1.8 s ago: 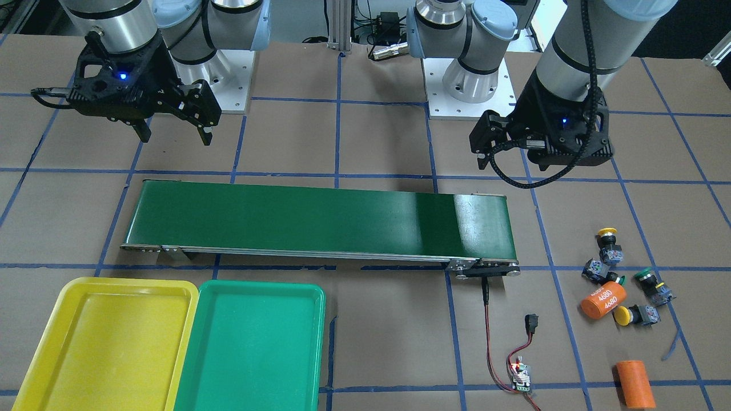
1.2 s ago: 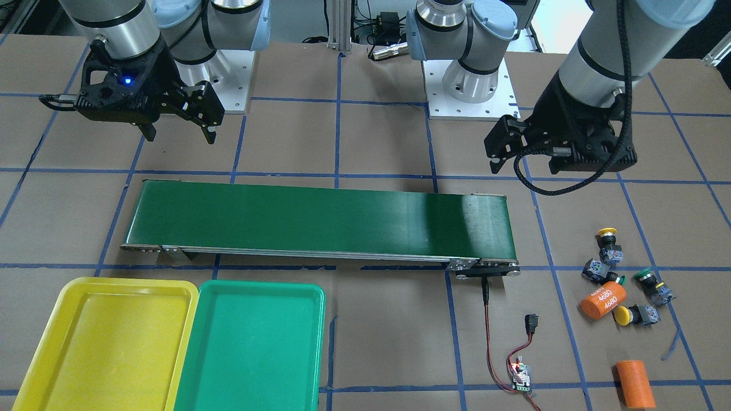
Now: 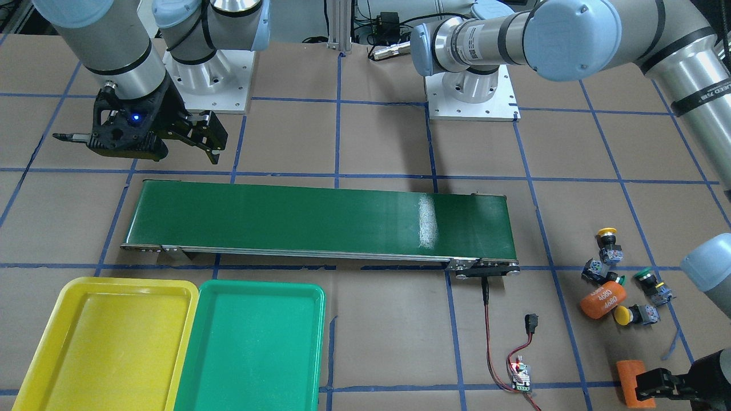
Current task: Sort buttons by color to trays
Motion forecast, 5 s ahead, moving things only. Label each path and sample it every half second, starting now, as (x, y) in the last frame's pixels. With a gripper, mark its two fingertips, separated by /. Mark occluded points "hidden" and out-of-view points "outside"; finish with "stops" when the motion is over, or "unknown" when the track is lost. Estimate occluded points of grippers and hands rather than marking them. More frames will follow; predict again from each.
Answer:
plain orange cylinder: (635, 385) (633, 384) (614, 366) (563, 317) (511, 261) (461, 207) (456, 212) (450, 215) (443, 217) (435, 217) (426, 216)
robot's left gripper: (691, 408)/(639, 396) (659, 392)/(615, 386) (635, 376)/(612, 374) (578, 317)/(555, 304) (505, 231)/(491, 210) (470, 217)/(464, 197) (461, 218)/(457, 198) (464, 231)/(458, 195) (535, 250)/(515, 211) (622, 300)/(591, 260) (636, 340)/(604, 299)

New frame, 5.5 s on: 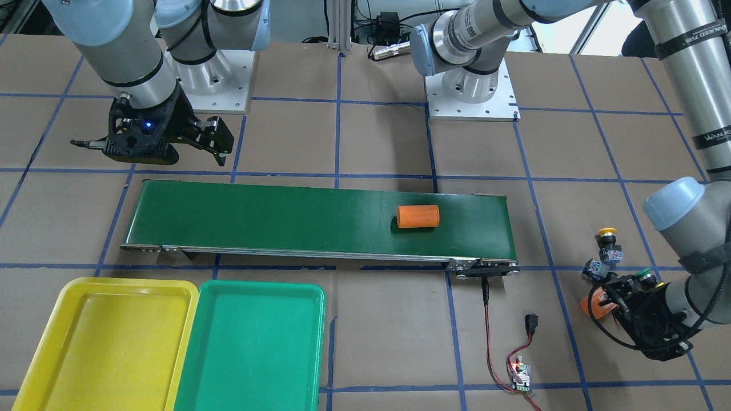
plain orange cylinder: (418, 216) (410, 216) (403, 216) (394, 216) (387, 215) (379, 215) (370, 215) (362, 214) (354, 213) (346, 213) (337, 213)
orange cylinder marked 4680: (603, 299) (603, 299) (603, 299) (601, 299) (599, 294) (585, 279) (548, 247) (513, 234) (478, 221) (466, 220) (456, 219)
robot's left gripper: (633, 345)/(602, 305) (633, 345)/(602, 306) (624, 336)/(595, 298) (605, 317)/(580, 281) (595, 305)/(578, 281) (592, 295)/(579, 274) (549, 260)/(538, 238) (513, 241)/(503, 219) (482, 236)/(474, 213) (464, 234)/(457, 211) (458, 234)/(452, 211)

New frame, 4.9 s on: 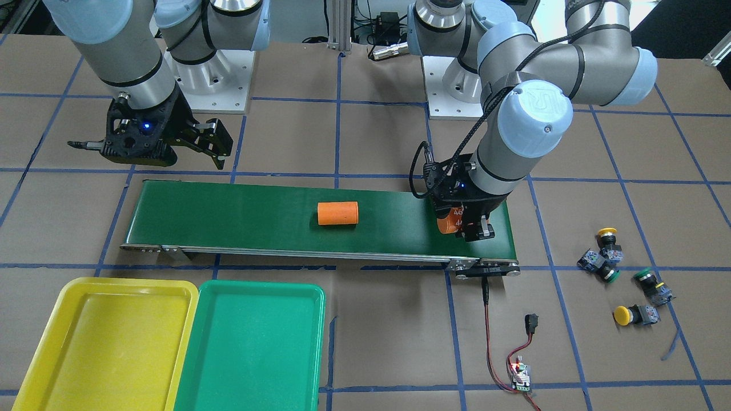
plain orange cylinder: (338, 213) (329, 213) (320, 212) (312, 212) (304, 212) (295, 212) (287, 211) (278, 211) (269, 210) (261, 210) (252, 210)
orange cylinder marked 4680: (456, 219) (455, 221) (455, 223) (454, 223) (451, 224) (449, 225) (445, 226) (436, 225) (428, 224) (420, 223) (411, 222)
robot's left gripper: (459, 234)/(452, 211) (457, 236)/(450, 213) (457, 236)/(450, 213) (456, 236)/(450, 213) (455, 228)/(448, 206) (451, 235)/(445, 215) (452, 243)/(442, 210) (497, 233)/(478, 194) (582, 232)/(549, 199) (625, 256)/(587, 229) (664, 306)/(626, 274)

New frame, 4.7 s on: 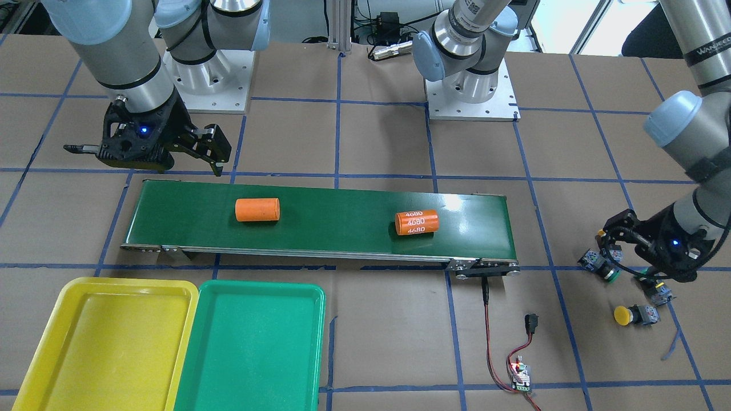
plain orange cylinder: (258, 210) (249, 209) (240, 209) (231, 208) (222, 208) (213, 208) (205, 207) (197, 206) (189, 206) (181, 205) (173, 205)
orange cylinder marked 4680: (417, 223) (409, 222) (400, 221) (391, 221) (382, 221) (374, 220) (366, 220) (358, 220) (350, 220) (342, 219) (334, 219)
yellow push button: (636, 315) (636, 315) (636, 315) (636, 315) (636, 315) (623, 305) (585, 276) (546, 255) (505, 237) (471, 223) (464, 222)
robot's left gripper: (645, 274)/(605, 247) (668, 320)/(633, 283) (667, 338)/(639, 298) (655, 336)/(630, 298) (654, 329)/(635, 301) (652, 321)/(640, 304) (616, 296)/(606, 277) (541, 252)/(535, 234) (499, 237)/(493, 220) (515, 243)/(501, 207) (606, 266)/(584, 226)
robot's right gripper: (217, 172)/(165, 169) (217, 171)/(166, 167) (217, 172)/(165, 168) (217, 172)/(165, 168) (217, 172)/(165, 169) (217, 173)/(165, 169) (217, 172)/(165, 169) (217, 172)/(166, 169) (217, 173)/(165, 169) (216, 176)/(165, 171) (208, 206)/(159, 195)

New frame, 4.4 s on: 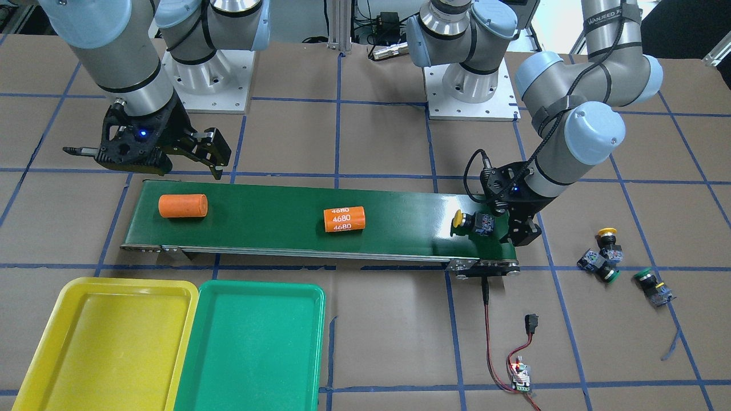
plain orange cylinder: (183, 205) (174, 205) (166, 205) (158, 204) (150, 204) (142, 203) (130, 207) (104, 226) (95, 231) (89, 233) (86, 235)
orange cylinder marked 4680: (344, 219) (336, 219) (328, 218) (320, 218) (312, 218) (304, 218) (296, 217) (289, 217) (281, 217) (273, 216) (266, 216)
yellow push button: (473, 223) (465, 222) (458, 222) (450, 221) (443, 221) (435, 221) (428, 220) (420, 220) (413, 220) (405, 219) (398, 219)
green push button: (598, 265) (598, 265) (598, 265) (598, 265) (600, 265) (601, 266) (597, 265) (579, 258) (537, 243) (491, 227) (462, 217)
robot's left gripper: (504, 240)/(492, 208) (595, 259)/(573, 220) (621, 296)/(601, 256) (608, 296)/(591, 257) (604, 279)/(588, 243) (599, 280)/(584, 245) (593, 278)/(584, 256) (577, 270)/(567, 247) (514, 244)/(500, 223) (477, 228)/(461, 210) (479, 230)/(456, 207)
robot's right gripper: (217, 175)/(165, 171) (211, 193)/(161, 185) (200, 232)/(160, 210) (198, 234)/(162, 208) (200, 214)/(177, 181) (236, 208)/(226, 169) (257, 206)/(250, 167) (278, 207)/(272, 168) stops

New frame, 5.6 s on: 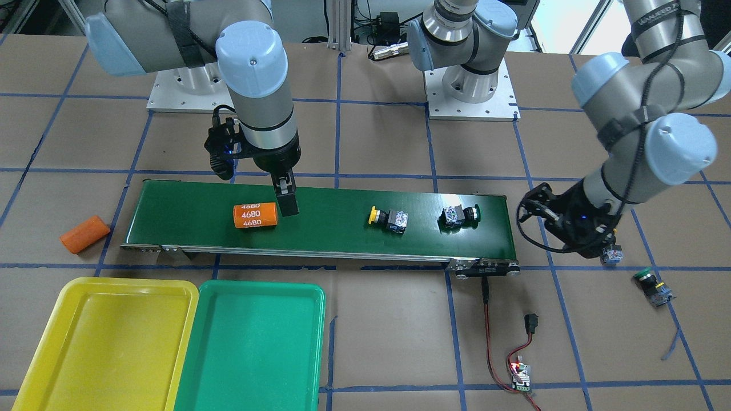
orange cylinder marked 4680: (256, 216) (247, 215) (238, 215) (230, 214) (221, 214) (213, 213) (205, 213) (196, 213) (187, 212) (179, 212) (171, 211)
yellow push button: (388, 219) (380, 219) (372, 218) (363, 218) (355, 217) (347, 217) (339, 217) (331, 217) (323, 217) (315, 216) (307, 216)
green push button: (459, 216) (452, 215) (445, 215) (437, 215) (429, 215) (421, 215) (413, 214) (404, 214) (396, 214) (388, 213) (382, 212)
yellow push button: (609, 247) (609, 247) (609, 247) (608, 245) (606, 244) (590, 236) (558, 229) (519, 224) (481, 220) (465, 218) (457, 217)
robot's left gripper: (558, 248)/(521, 220) (616, 259)/(578, 238) (633, 265)/(596, 248) (632, 266)/(596, 253) (620, 256)/(588, 249) (608, 247)/(592, 244) (539, 227)/(522, 227) (493, 218)/(476, 219) (484, 222)/(465, 222) (528, 227)/(486, 228) (631, 258)/(584, 262)
robot's right gripper: (289, 211)/(283, 172) (287, 217)/(281, 178) (284, 221)/(279, 182) (281, 224)/(277, 184) (276, 226)/(273, 185) (274, 225)/(274, 185) (279, 225)/(281, 185) (289, 229)/(292, 191) (303, 226)/(304, 190) stops

